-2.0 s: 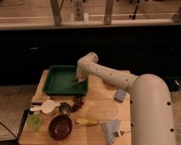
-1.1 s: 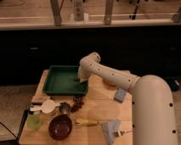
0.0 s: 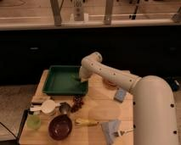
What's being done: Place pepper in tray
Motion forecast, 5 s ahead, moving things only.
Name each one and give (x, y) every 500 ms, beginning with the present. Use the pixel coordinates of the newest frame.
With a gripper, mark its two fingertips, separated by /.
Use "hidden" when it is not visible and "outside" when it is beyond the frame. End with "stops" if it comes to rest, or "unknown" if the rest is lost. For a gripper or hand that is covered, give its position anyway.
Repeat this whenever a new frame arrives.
green chili pepper: (81, 78) (81, 78) (81, 78) (82, 78) (81, 79) (80, 82) (78, 87) (77, 87) (76, 86) stops
robot's right gripper: (81, 82)/(80, 78) (82, 82)/(80, 77) (82, 82)/(80, 77) (82, 82)/(80, 77) (83, 82)/(80, 76) (84, 86)/(79, 72) (83, 86)/(76, 71) (81, 85)/(75, 70) stops

